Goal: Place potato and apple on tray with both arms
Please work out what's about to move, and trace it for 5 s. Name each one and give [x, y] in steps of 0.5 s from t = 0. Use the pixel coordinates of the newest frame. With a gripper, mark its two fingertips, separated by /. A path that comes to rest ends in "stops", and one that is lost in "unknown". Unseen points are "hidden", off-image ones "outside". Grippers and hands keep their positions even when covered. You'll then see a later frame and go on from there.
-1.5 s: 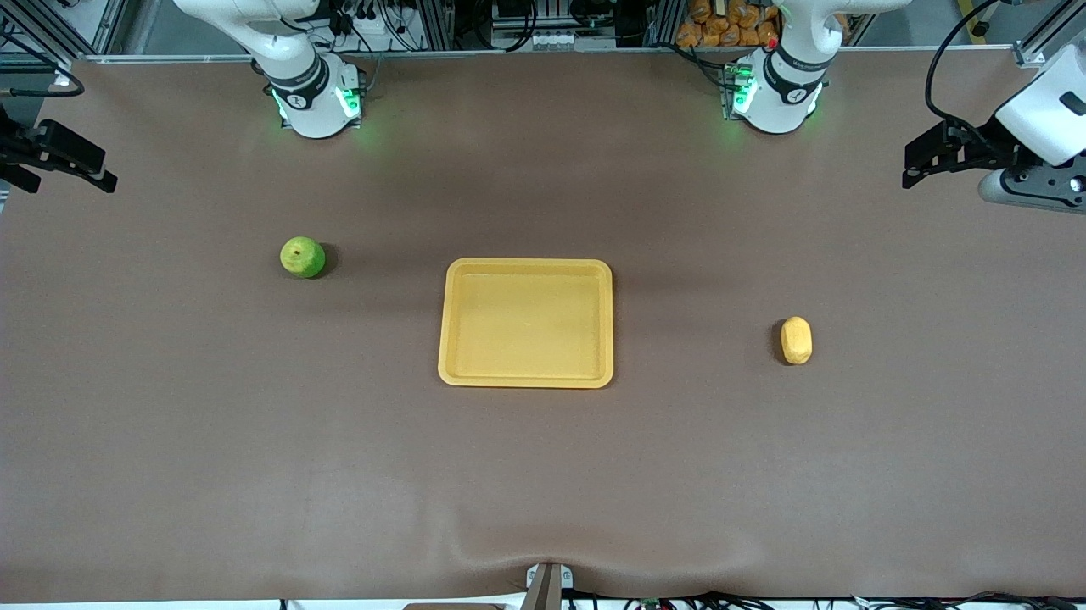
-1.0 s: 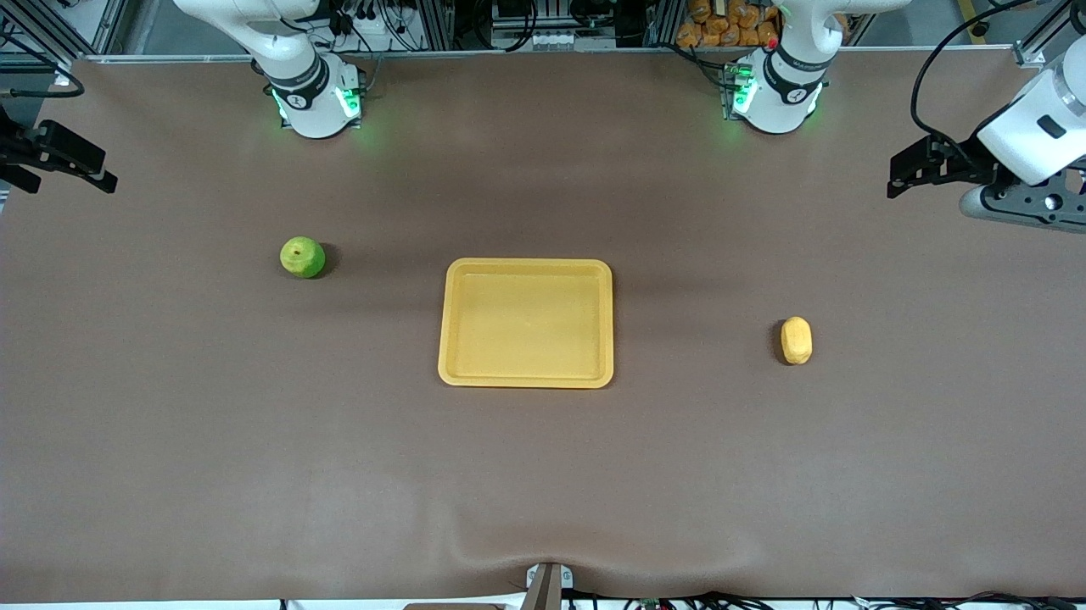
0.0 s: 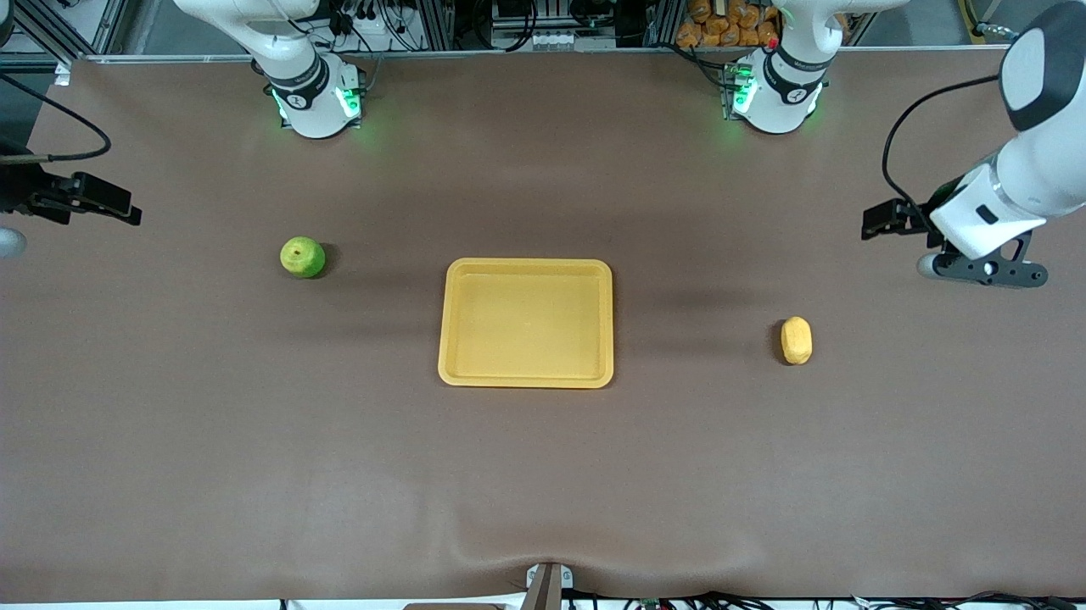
yellow potato: [796, 341] [796, 341] [796, 341] [796, 341] [796, 341] [796, 341] [796, 341] [796, 341] [794, 338] [789, 325] [783, 313]
robot's left gripper: [868, 240]/[930, 247] [840, 271]/[896, 278] [810, 284]/[864, 292] [787, 309]/[837, 317] [791, 315]/[839, 325] [793, 334]/[839, 339] [780, 342]/[824, 346] [783, 345]/[812, 347] [788, 348]/[813, 350] [820, 341]/[848, 343] [781, 316]/[810, 317]
robot's right gripper: [73, 218]/[138, 218] [99, 237]/[161, 238] [130, 253]/[187, 255] [160, 252]/[212, 254] [182, 249]/[232, 251] [212, 255]/[258, 256] [235, 262]/[278, 262] [257, 266]/[298, 265] [270, 262]/[310, 260] [275, 260]/[314, 258] [282, 257]/[315, 256]

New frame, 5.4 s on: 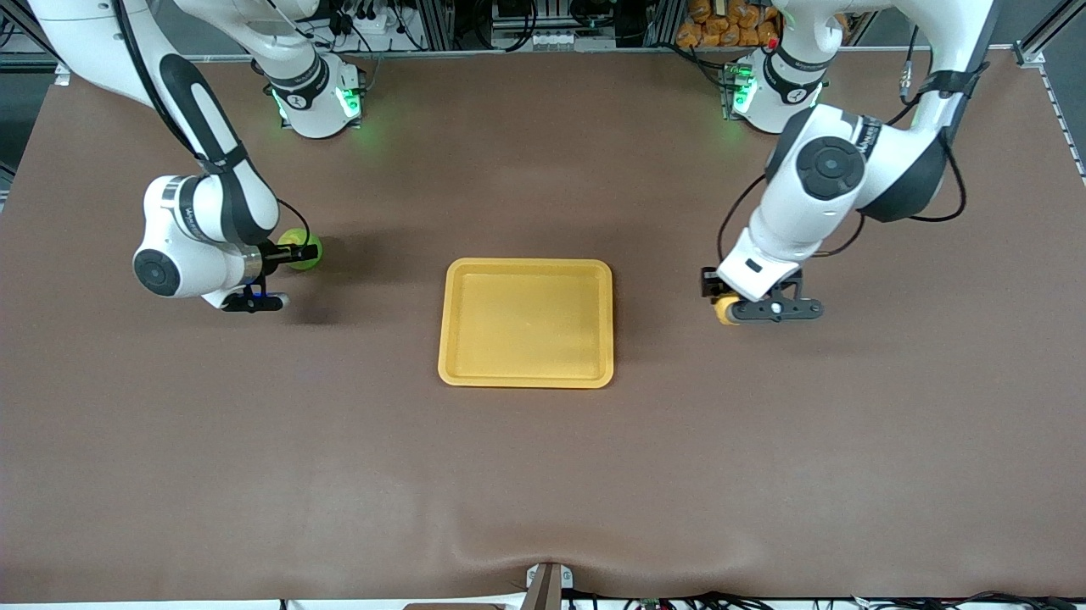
green apple: [299, 249] [292, 250] [299, 254] [317, 254] [359, 254] [393, 264] [426, 276] [461, 292] [473, 310] [477, 315] [477, 319]
yellow potato: [730, 302] [670, 302] hidden hidden [590, 316] stops
robot's left gripper: [719, 304]/[748, 303] [631, 303]/[658, 299] [572, 305]/[598, 299] [571, 319]/[596, 315] [576, 322]/[600, 320] [577, 319]/[601, 317] [569, 320]/[613, 315] [611, 328]/[662, 319] [727, 341]/[784, 339] [810, 322]/[870, 329] [810, 309]/[870, 316]
robot's right gripper: [281, 250]/[313, 249] [270, 251]/[303, 249] [266, 254]/[300, 254] [295, 253]/[331, 257] [340, 250]/[376, 259] [374, 260]/[409, 273] [404, 268]/[438, 283] [445, 286]/[476, 303] [456, 302]/[487, 319] [462, 308]/[493, 323] [457, 309]/[494, 327]

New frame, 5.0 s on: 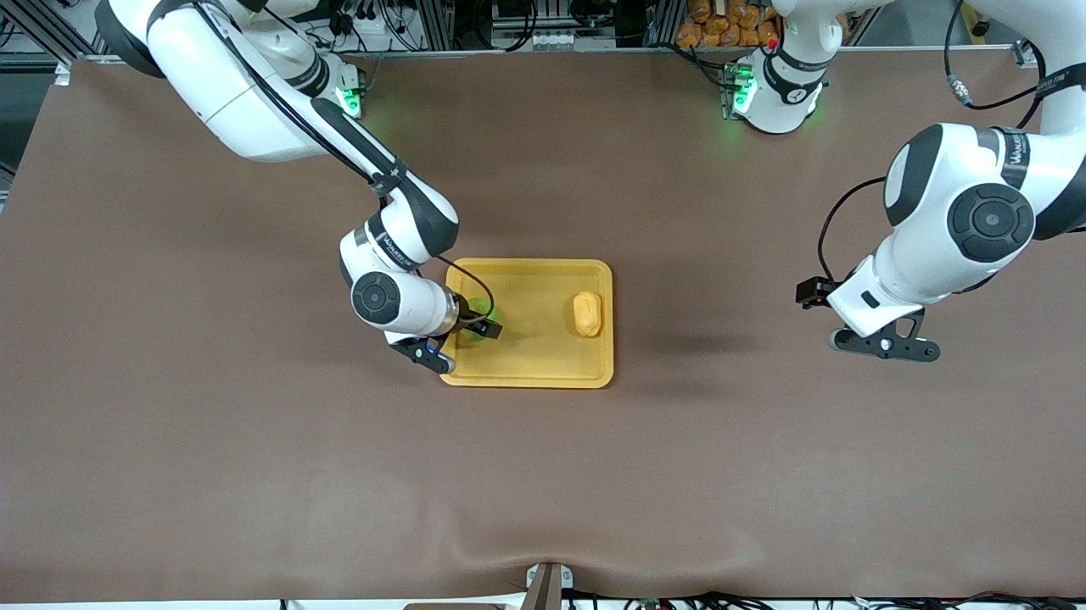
robot's left gripper: [810, 309]/[869, 317] [818, 308]/[880, 316] [837, 302]/[902, 309] [856, 260]/[923, 271] [888, 209]/[963, 221] [897, 199]/[972, 209] [890, 192]/[964, 200] [897, 194]/[971, 201] [902, 193]/[978, 201] [901, 194]/[977, 201] [895, 206]/[969, 214]
robot's right gripper: [457, 309]/[494, 327] [455, 298]/[494, 317] [427, 283]/[470, 303] [400, 282]/[445, 307] [368, 285]/[414, 314] [320, 279]/[366, 312] [268, 261]/[315, 297] [189, 233]/[249, 258] [91, 226]/[161, 232] [57, 226]/[127, 226] [64, 210]/[133, 208]

